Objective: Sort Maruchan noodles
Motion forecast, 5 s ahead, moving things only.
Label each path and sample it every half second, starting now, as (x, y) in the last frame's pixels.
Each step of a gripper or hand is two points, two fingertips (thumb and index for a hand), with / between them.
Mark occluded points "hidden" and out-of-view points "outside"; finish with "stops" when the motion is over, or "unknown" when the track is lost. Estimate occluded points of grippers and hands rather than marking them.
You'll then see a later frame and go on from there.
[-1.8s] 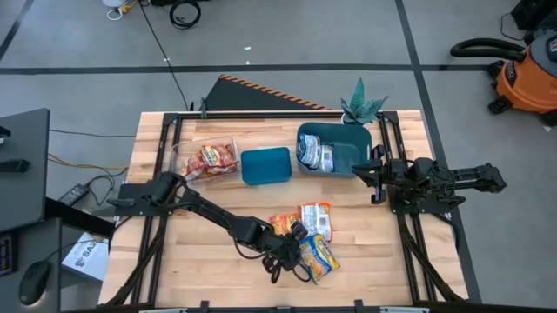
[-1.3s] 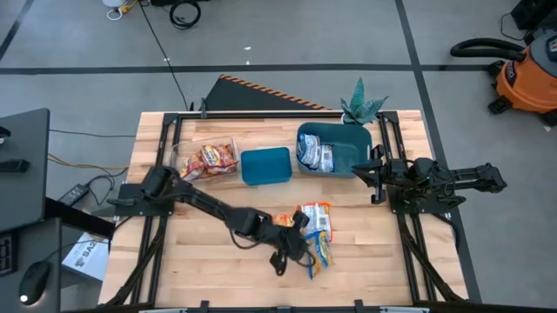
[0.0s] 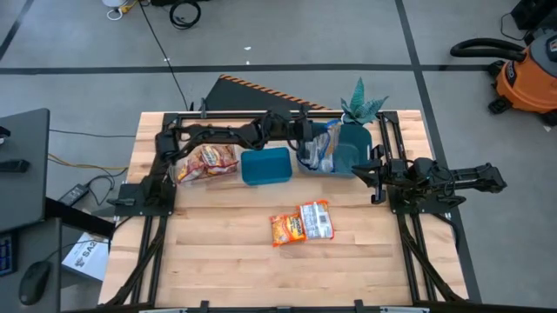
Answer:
orange noodle packet: (288, 229) (288, 229) (288, 229) (288, 229) (288, 229) (288, 229) (288, 229) (288, 229) hidden hidden (263, 167)
robot's left gripper: (330, 130)/(330, 130) (329, 138)/(329, 138) (331, 143)/(331, 145) (311, 139)/(311, 145) (292, 192)/(289, 197) (282, 223)/(279, 228) (298, 233)/(295, 240) (310, 231)/(304, 243) (300, 228)/(296, 235) (290, 216)/(290, 217) (280, 183)/(280, 183)

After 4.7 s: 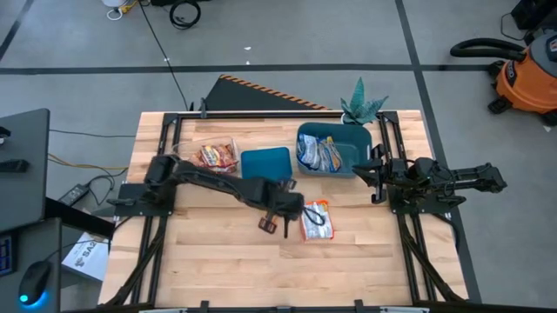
orange and white noodle packet: (316, 220) (316, 220) (316, 220) (316, 220) (316, 220) (316, 220) (316, 220) (316, 220) (317, 220) (314, 216) (296, 192)
robot's left gripper: (287, 206)/(287, 206) (275, 165)/(275, 165) (270, 161)/(270, 161) (273, 159)/(273, 161) (288, 165)/(286, 174) (302, 199)/(300, 208) (301, 203)/(299, 210) (298, 202)/(297, 209) (301, 204)/(300, 210) (303, 205)/(303, 205) (291, 184)/(291, 184)

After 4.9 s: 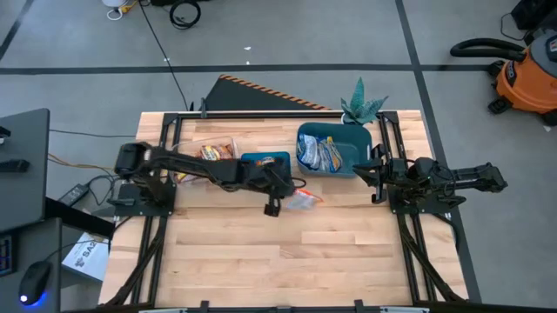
orange and white noodle packet: (301, 198) (276, 165) (266, 158) stops
robot's left gripper: (297, 191)/(297, 191) (266, 142)/(266, 142) (262, 150)/(262, 150) (269, 181)/(269, 183) (275, 166)/(275, 168) (270, 159)/(271, 167) (257, 160)/(258, 168) (235, 158)/(237, 166) (221, 167)/(221, 170) (216, 173)/(216, 174) (216, 173)/(216, 174)
robot's right gripper: (354, 170)/(354, 167) (354, 170)/(354, 167) (354, 170)/(354, 167) (354, 170)/(354, 167) (354, 170)/(354, 167) (354, 170)/(354, 167) (354, 170)/(354, 167) (355, 169)/(354, 166) (362, 179)/(361, 176) (359, 175)/(358, 172) (359, 175)/(358, 172)

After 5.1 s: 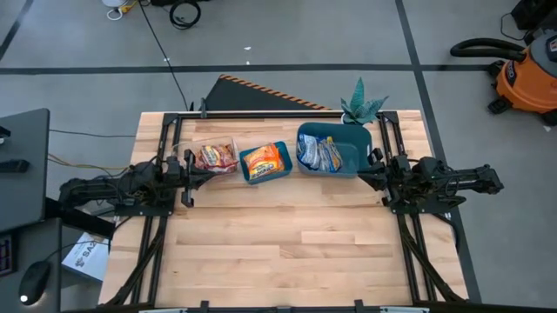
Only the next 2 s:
human hand: outside outside (10, 303)/(24, 277) (13, 290)/(26, 267) (14, 290)/(27, 269)

